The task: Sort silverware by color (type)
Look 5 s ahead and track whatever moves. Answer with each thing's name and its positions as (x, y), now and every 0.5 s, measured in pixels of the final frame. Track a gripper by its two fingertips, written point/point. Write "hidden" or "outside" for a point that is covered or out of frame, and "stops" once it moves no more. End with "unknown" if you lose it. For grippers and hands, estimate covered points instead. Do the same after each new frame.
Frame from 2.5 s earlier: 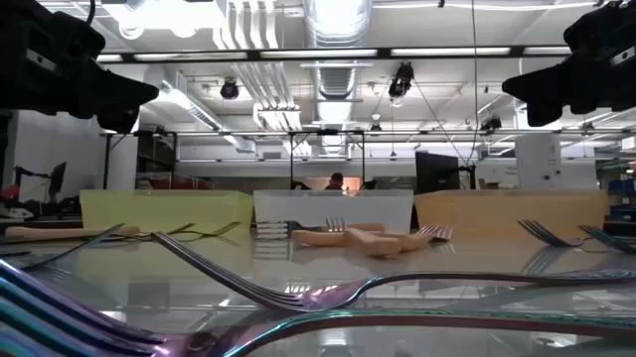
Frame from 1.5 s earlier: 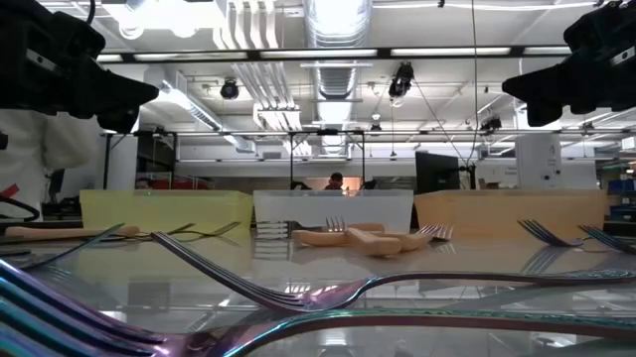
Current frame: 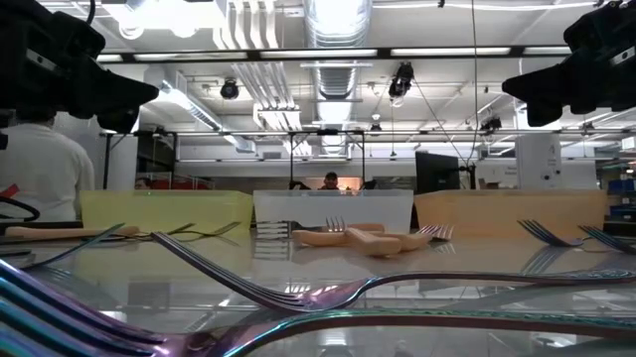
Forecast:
iridescent metal fork: (582, 238) (582, 238) (582, 238) (582, 238) (582, 238) (582, 238) (582, 238) (582, 238) (578, 237) (573, 235) (568, 233)
robot's right gripper: (506, 103)/(505, 103) (505, 101)/(504, 101) (501, 66)/(500, 68) (494, 70)/(493, 72) (486, 83)/(485, 84) (529, 125)/(529, 127) (599, 149)/(594, 157) (613, 196)/(604, 198) (613, 232)/(599, 232) (606, 246)/(597, 245) (601, 237)/(600, 237)

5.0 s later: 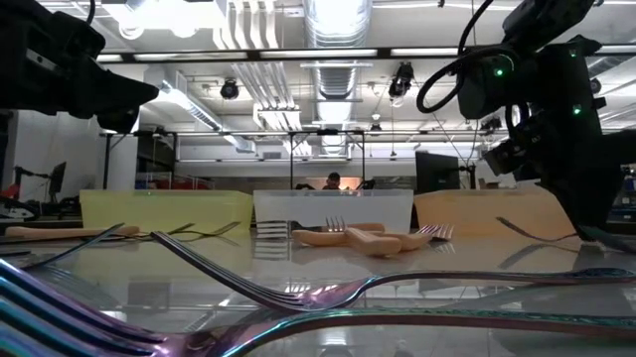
iridescent metal fork: (568, 233) (535, 174) (511, 151) (513, 174) hidden hidden hidden hidden hidden hidden hidden
wooden-handled fork: (405, 239) (405, 239) (405, 239) (405, 239) (405, 239) (404, 239) (402, 239) (401, 239) (403, 238) (412, 238) (435, 236)
wooden-handled fork: (365, 239) (365, 239) (365, 239) (365, 239) (364, 239) (361, 239) (358, 239) (353, 239) (349, 239) (346, 239) (334, 239)
robot's right gripper: (601, 237)/(600, 237) (528, 159)/(528, 159) (506, 153)/(506, 153) (513, 170)/(512, 167) (485, 170)/(485, 173) (468, 154)/(456, 157) (455, 211)/(440, 212) (435, 227)/(421, 227) (422, 221)/(408, 220) (425, 247)/(412, 246) (437, 243)/(433, 243)

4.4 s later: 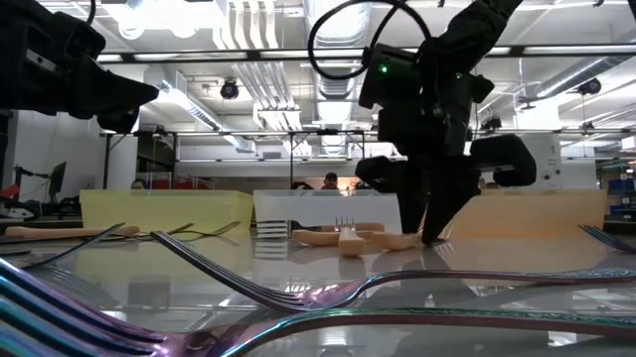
wooden-handled fork: (407, 238) (430, 237) (382, 167) (300, 153) (328, 185) hidden hidden hidden hidden hidden hidden
wooden-handled fork: (349, 239) (337, 239) stops
robot's right gripper: (426, 247)/(412, 246) (426, 245)/(422, 245) (385, 170)/(382, 170) (312, 159)/(311, 158) (331, 191)/(331, 188) (336, 175)/(337, 172) (390, 161)/(390, 163) (503, 182)/(499, 187) (614, 197)/(604, 201) outside outside

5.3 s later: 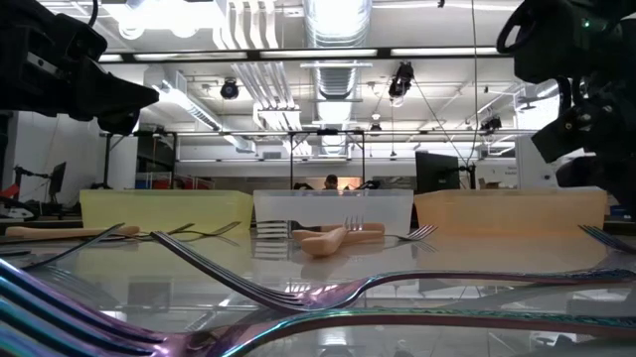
iridescent metal fork: (624, 244) (624, 244) (624, 244) (624, 244) (623, 244) (621, 245) (595, 221) (537, 178) (504, 171) hidden hidden
robot's right gripper: outside outside outside outside outside outside outside (537, 171)/(537, 171) (494, 166)/(494, 166) (500, 177)/(500, 177) (486, 177)/(489, 176)

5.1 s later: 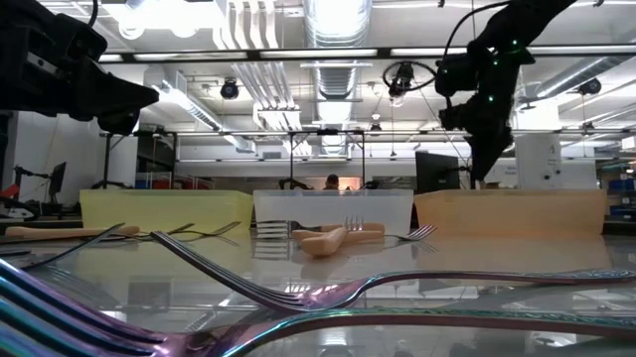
wooden-handled fork: (332, 239) (332, 239) (332, 239) (332, 239) (332, 239) (332, 239) (332, 239) (333, 240) (332, 240) (318, 197) (317, 163)
robot's right gripper: (478, 176)/(480, 176) (431, 145)/(425, 149) (397, 141)/(385, 141) (363, 193)/(352, 191) (384, 223)/(368, 222) (374, 220)/(351, 216) (351, 231)/(328, 225) (344, 253)/(321, 246) (335, 251)/(325, 248) (319, 201)/(311, 198) (307, 167)/(302, 163)

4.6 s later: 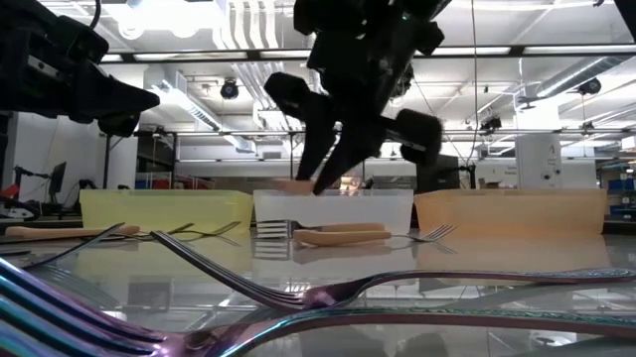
wooden-handled fork: (314, 186) (318, 158) (317, 169) (320, 184) hidden hidden hidden hidden hidden hidden hidden
robot's right gripper: (312, 191)/(305, 187) (303, 162)/(299, 159) (304, 170)/(303, 168) (311, 178)/(309, 174) (345, 176)/(344, 173) (410, 139)/(408, 142) (566, 150)/(561, 156) outside outside outside outside

